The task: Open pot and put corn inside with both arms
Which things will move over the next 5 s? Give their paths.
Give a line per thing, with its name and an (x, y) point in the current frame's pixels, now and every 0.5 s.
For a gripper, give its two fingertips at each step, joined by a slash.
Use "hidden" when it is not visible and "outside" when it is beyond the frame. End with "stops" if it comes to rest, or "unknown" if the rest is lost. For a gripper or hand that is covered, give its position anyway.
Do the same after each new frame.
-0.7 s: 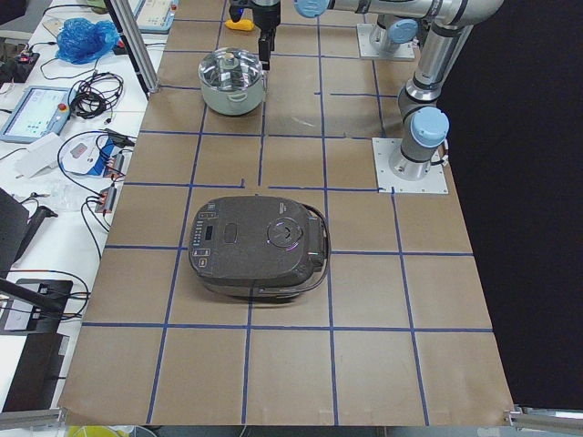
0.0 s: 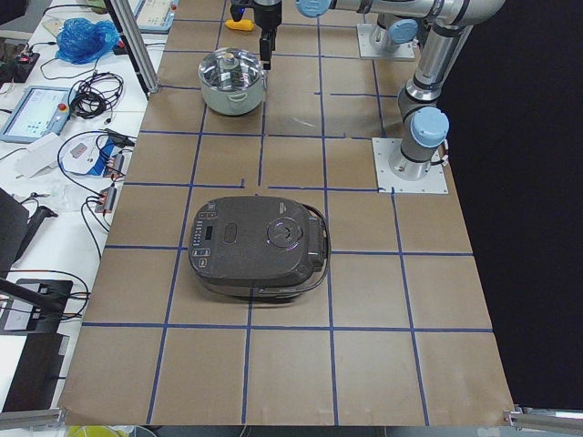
glass pot lid: (230, 68) (230, 68) (230, 68) (230, 68) (230, 68) (230, 68) (229, 65) (227, 62) (225, 58) (220, 86) (215, 114)
yellow corn cob: (240, 25) (240, 25) (240, 25) (240, 25) hidden hidden hidden hidden (240, 25) (232, 27) (224, 29)
left gripper: (266, 70)/(268, 59) (264, 71)/(266, 60) (264, 71)/(265, 61) (262, 70)/(263, 62) (245, 68)/(246, 59) (228, 67)/(229, 57) (225, 63)/(226, 54) (225, 59)/(225, 52) (224, 55)/(224, 49) (218, 83)/(219, 77) (213, 111)/(214, 105)

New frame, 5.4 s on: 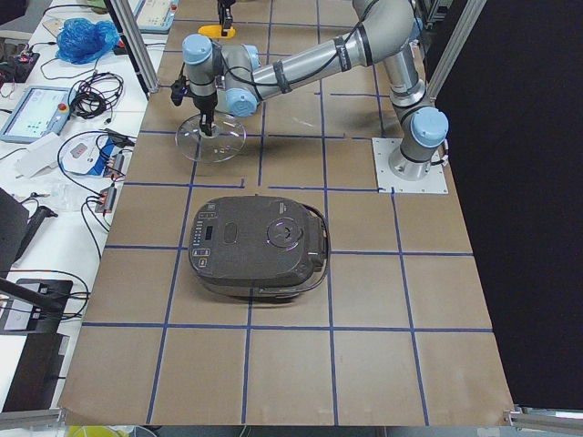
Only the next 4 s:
glass pot lid: (210, 137) (215, 143) (219, 149) (222, 154) stops
yellow corn cob: (217, 31) hidden hidden hidden hidden (231, 83) stops
left gripper: (208, 136)/(210, 128) (209, 141)/(211, 132) (211, 146)/(213, 135) (215, 145)/(218, 133) (234, 110)/(236, 98) (250, 79)/(252, 67) (251, 75)/(253, 64) stops
right gripper: (225, 36)/(226, 29) (228, 52)/(229, 46) (232, 69)/(233, 62) (235, 84)/(236, 76) outside outside outside outside outside

